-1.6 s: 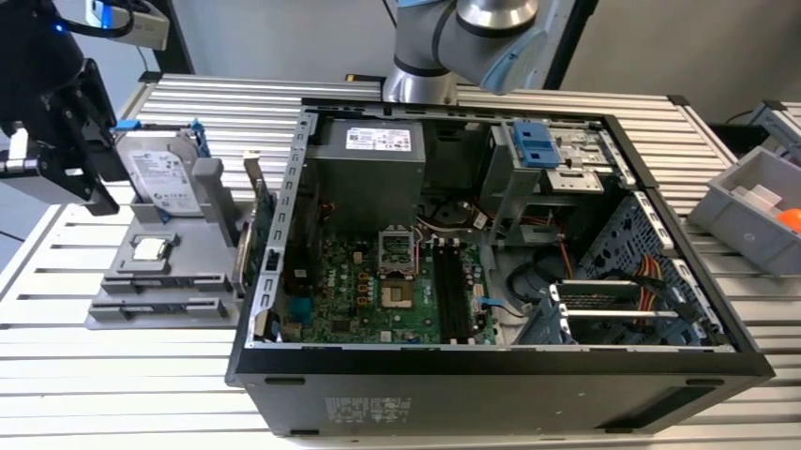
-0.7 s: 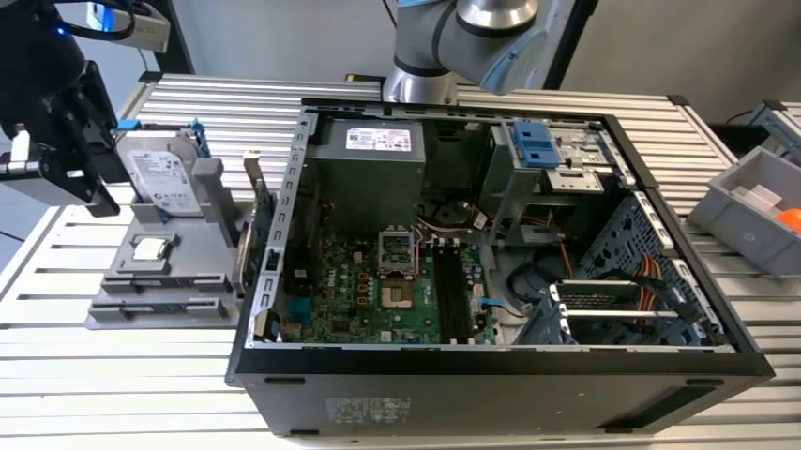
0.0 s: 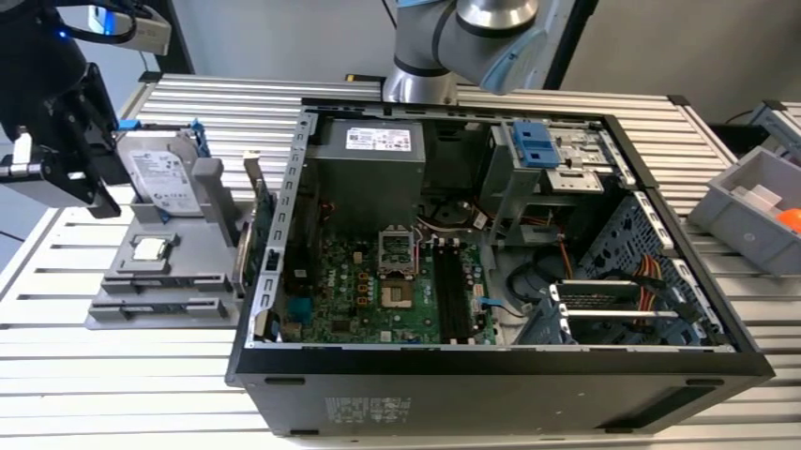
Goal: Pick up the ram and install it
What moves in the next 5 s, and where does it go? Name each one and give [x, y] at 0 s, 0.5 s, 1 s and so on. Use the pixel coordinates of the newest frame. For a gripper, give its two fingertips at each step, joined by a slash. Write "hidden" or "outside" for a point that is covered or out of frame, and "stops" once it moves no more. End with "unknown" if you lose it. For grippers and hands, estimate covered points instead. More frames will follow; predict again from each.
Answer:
gripper: [117, 156]/[96, 226] [118, 158]/[98, 228] [118, 160]/[99, 229] [118, 160]/[100, 230] [119, 162]/[101, 231] [120, 163]/[102, 233] [121, 166]/[104, 235] [122, 167]/[105, 236] [123, 169]/[106, 238] stops

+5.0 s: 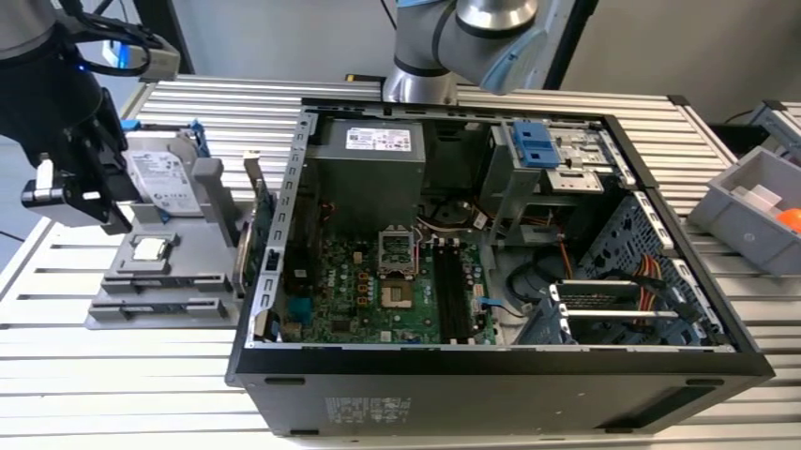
gripper: [125, 173]/[109, 242] [126, 175]/[110, 244] [129, 179]/[112, 247] [136, 183]/[112, 252] [144, 189]/[113, 258] [147, 193]/[114, 261] [149, 199]/[117, 267] [151, 205]/[120, 273] [153, 211]/[123, 279] [155, 219]/[125, 287] [157, 228]/[127, 296]

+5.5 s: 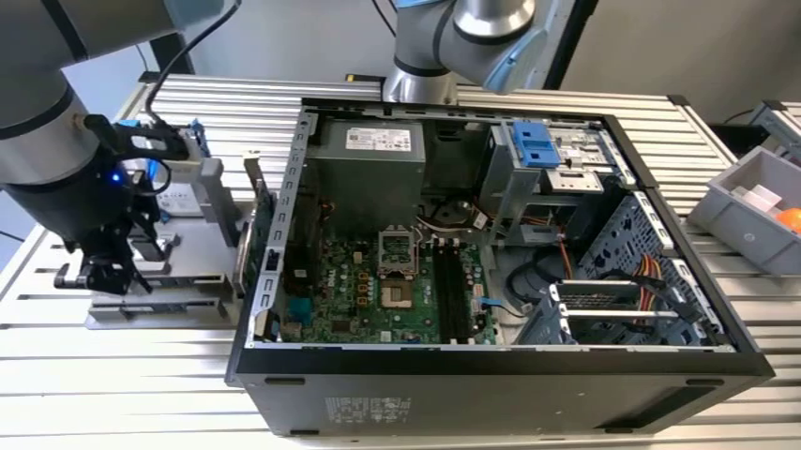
gripper: [157, 235]/[128, 304] [157, 241]/[128, 311] [159, 246]/[131, 315] [160, 250]/[133, 319] [159, 255]/[133, 323] [160, 260]/[134, 329] [161, 265]/[137, 332] [163, 269]/[140, 337] stops

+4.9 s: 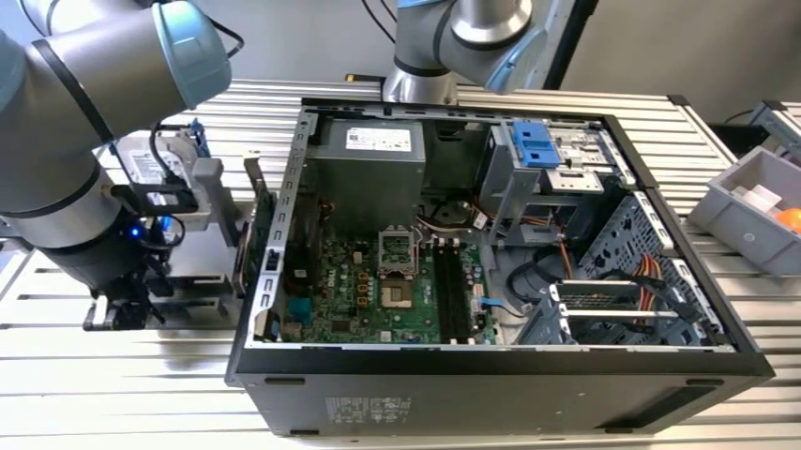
gripper: [165, 272]/[143, 339] [165, 272]/[143, 339] [165, 271]/[143, 338] [165, 269]/[144, 337] [164, 269]/[143, 336] [164, 269]/[142, 337] [164, 270]/[142, 338] [164, 270]/[142, 338] [164, 270]/[142, 338] [157, 307]/[157, 307] [158, 307]/[158, 307]

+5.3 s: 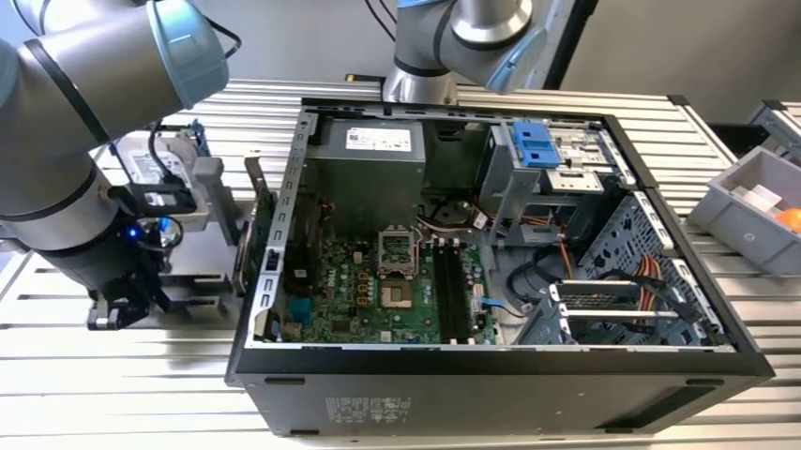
RAM stick: [158, 306] [158, 306] [157, 306] [156, 304] [154, 301] [152, 299] [149, 295] [146, 291] [144, 288] [142, 284] [139, 281]
gripper: [158, 307]/[158, 307] [158, 308]/[158, 308] [158, 308]/[158, 308] [157, 306]/[157, 306] [154, 303]/[154, 303] [152, 300]/[152, 300] [150, 297]/[150, 297] [148, 294]/[148, 294] [145, 290]/[145, 290] [142, 287]/[142, 287] [140, 284]/[140, 284]

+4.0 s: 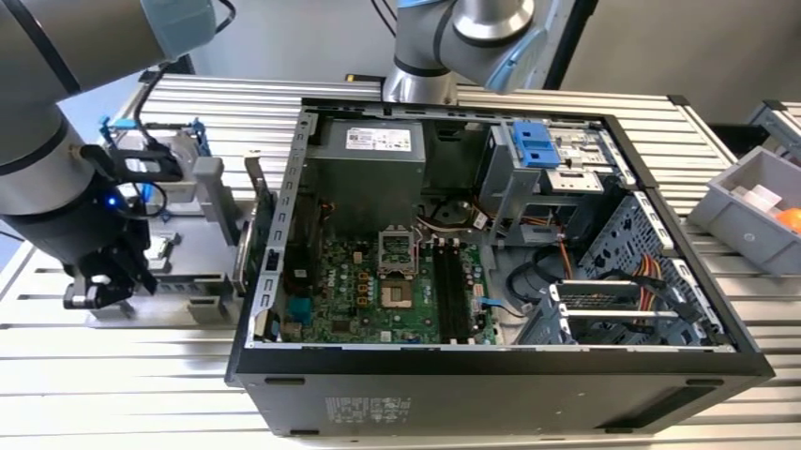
RAM stick: [144, 288] [142, 284] [139, 281] [137, 278] [136, 276] [134, 272] [132, 269] [130, 265] [127, 261] [125, 257] [120, 249]
gripper: [145, 290]/[145, 290] [142, 287]/[142, 287] [140, 284]/[140, 284] [138, 281]/[138, 281] [136, 278]/[136, 278] [134, 275]/[134, 275] [132, 271]/[132, 271] [129, 267]/[129, 267] [125, 263]/[125, 263] [123, 259]/[123, 259] [116, 251]/[116, 251]

